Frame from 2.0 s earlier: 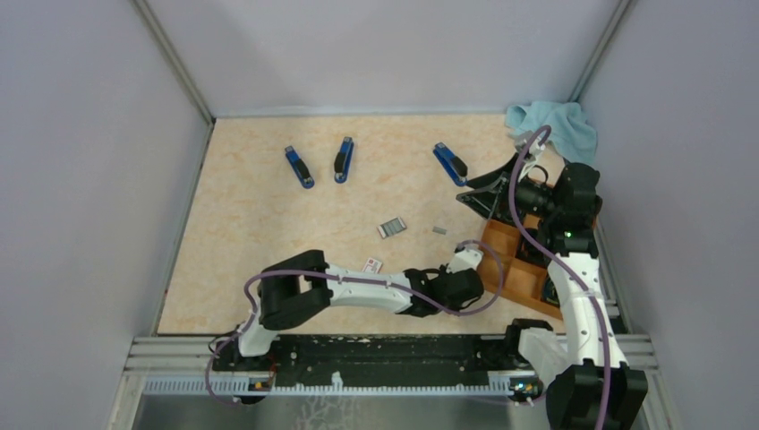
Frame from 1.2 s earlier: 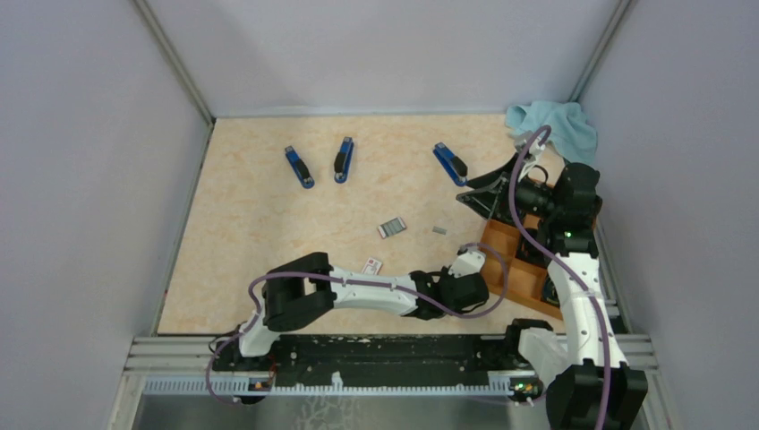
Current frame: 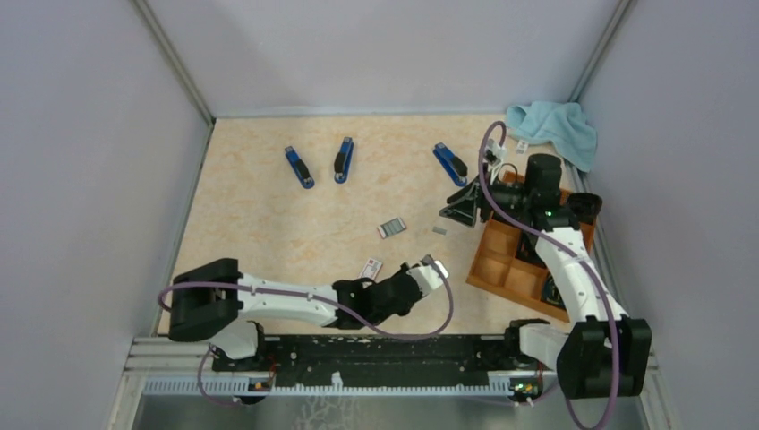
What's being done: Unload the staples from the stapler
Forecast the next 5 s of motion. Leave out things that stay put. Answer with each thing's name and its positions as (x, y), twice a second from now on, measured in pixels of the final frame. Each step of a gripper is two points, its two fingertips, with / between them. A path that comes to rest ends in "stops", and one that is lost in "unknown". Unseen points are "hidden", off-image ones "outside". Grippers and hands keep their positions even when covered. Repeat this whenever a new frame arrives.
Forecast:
robot's left gripper: (418, 277)/(418, 278) (404, 254)/(404, 255) (401, 252)/(402, 253) (402, 253)/(402, 254) (402, 253)/(402, 255) (400, 251)/(405, 257) (383, 241)/(403, 263) (352, 242)/(368, 248) (362, 217)/(368, 217) (371, 220)/(375, 221) (376, 223)/(380, 224)
robot's right gripper: (440, 210)/(446, 199) (413, 238)/(416, 229) (407, 247)/(409, 241) (404, 248)/(405, 245) (404, 249)/(405, 247) (404, 248)/(404, 247) (404, 245)/(404, 244) (410, 233)/(411, 231) (408, 221)/(410, 219) (403, 223)/(405, 221) (398, 216)/(400, 213)

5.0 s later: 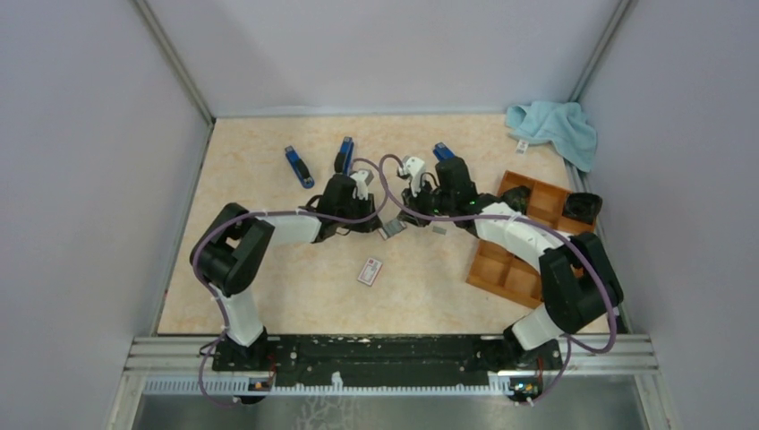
robot's left gripper: (377, 223)/(381, 224) (364, 229)/(369, 230) (344, 223)/(353, 225) (335, 253)/(342, 253) (336, 239)/(343, 239) (333, 235)/(340, 235) stops
robot's right gripper: (398, 216)/(400, 213) (396, 219)/(398, 217) (388, 224)/(389, 221) (382, 230)/(384, 227) stops

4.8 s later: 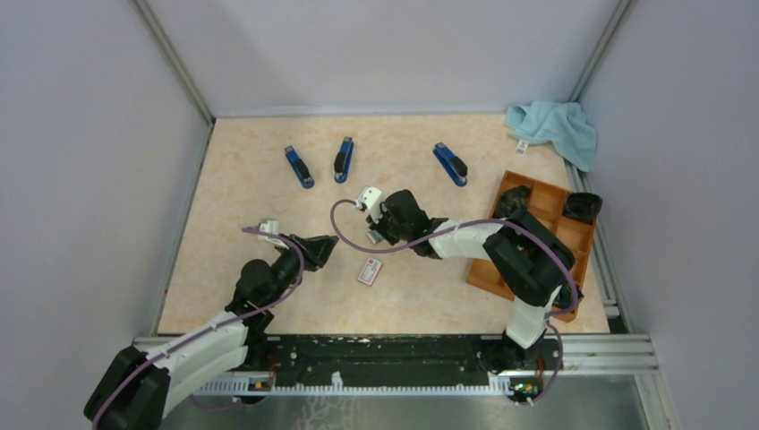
robot's left gripper: (329, 236)/(337, 236) (328, 236)/(336, 236) (328, 236)/(336, 237) (327, 236)/(335, 236) (327, 236)/(335, 236) (326, 237)/(338, 238) (338, 246)/(354, 251) (355, 229)/(371, 233) (330, 220)/(353, 224) (321, 228)/(345, 231) (322, 228)/(344, 231)
robot's right gripper: (378, 228)/(379, 226) (378, 229)/(380, 226) (378, 230)/(380, 226) (379, 232)/(382, 228) (380, 234)/(383, 230) (379, 230)/(383, 225) (401, 205)/(407, 194) (426, 233)/(437, 208) (438, 231)/(444, 213) (439, 237)/(443, 224) (441, 234)/(444, 227)

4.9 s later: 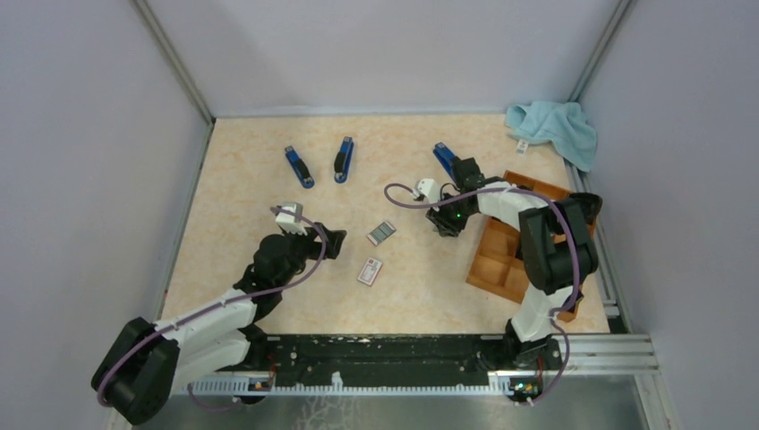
short grey staple strip: hidden hidden hidden (403, 203) (405, 205) (406, 208) (395, 212) (384, 216) (370, 226) (350, 246) (336, 262)
robot's left gripper: (322, 228)/(344, 231) (323, 228)/(345, 231) (347, 225)/(359, 238) (366, 200)/(370, 221) (392, 196)/(397, 217) (401, 196)/(404, 209) (406, 199)/(407, 202) (401, 201)/(402, 203) (364, 219)/(365, 220) (336, 248)/(339, 249) (332, 252)/(335, 252)
robot's right gripper: (441, 235)/(444, 227) (440, 233)/(441, 231) (421, 220)/(422, 218) (407, 208)/(407, 206) (409, 209)/(408, 206) (409, 210)/(408, 208) (408, 211)/(407, 209) (411, 221)/(408, 206) (426, 257)/(417, 219) (405, 237)/(387, 210) (392, 233)/(380, 216)

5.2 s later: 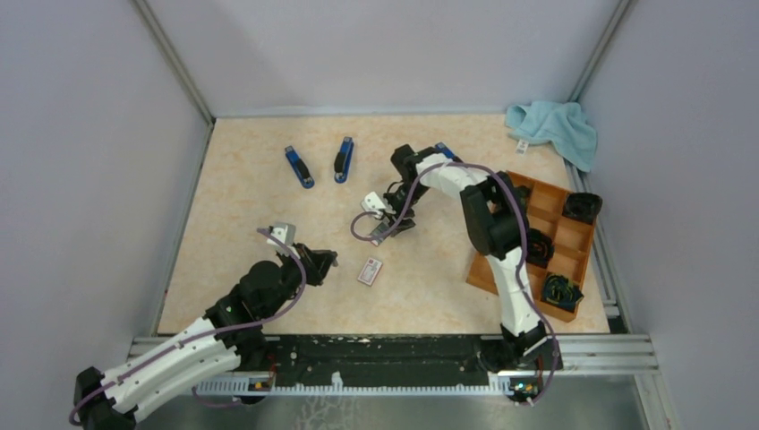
small open tray of staples: (382, 233) (384, 234) (394, 236) (402, 237) stops
short grey staple strip: (336, 263) (336, 263) (341, 264) (351, 267) hidden hidden hidden hidden hidden hidden hidden
robot's left gripper: (332, 252)/(335, 252) (333, 252)/(335, 252) (337, 254)/(339, 254) (351, 257)/(352, 258) (369, 245)/(371, 245) (402, 229)/(404, 230) stops
robot's right gripper: (391, 237)/(380, 222) (388, 238)/(381, 227) (399, 241)/(397, 230) (406, 245)/(409, 233) (412, 230)/(422, 212) (444, 201)/(458, 186) (449, 197)/(466, 182) stops

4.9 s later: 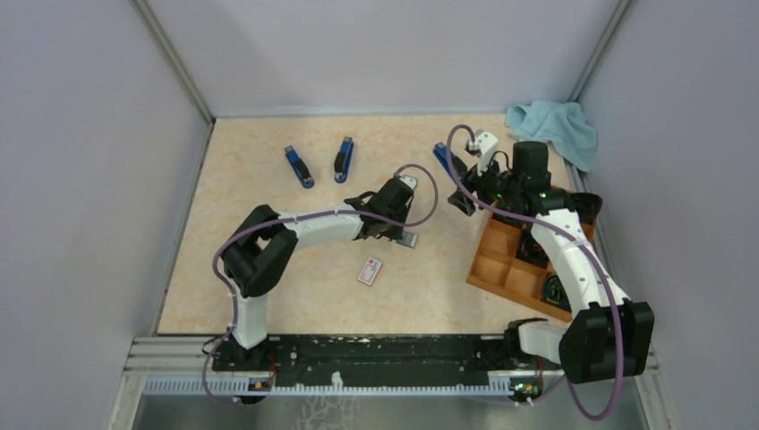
robot's left gripper: (398, 230)/(401, 231) (397, 229)/(402, 231) (400, 226)/(404, 227) (380, 228)/(382, 229) (386, 230)/(388, 231) (387, 229)/(389, 229) (389, 231)/(390, 232) (399, 241)/(400, 242) (380, 233)/(388, 236) (350, 258)/(373, 265) (358, 266)/(379, 274)
robot's right gripper: (449, 198)/(465, 183) (449, 198)/(465, 183) (448, 200)/(464, 185) (446, 203)/(461, 188) (446, 203)/(460, 188) (446, 203)/(460, 188) (446, 203)/(460, 188) (445, 203)/(460, 188) (440, 215)/(451, 197) (437, 227)/(444, 206) (437, 227)/(443, 206)

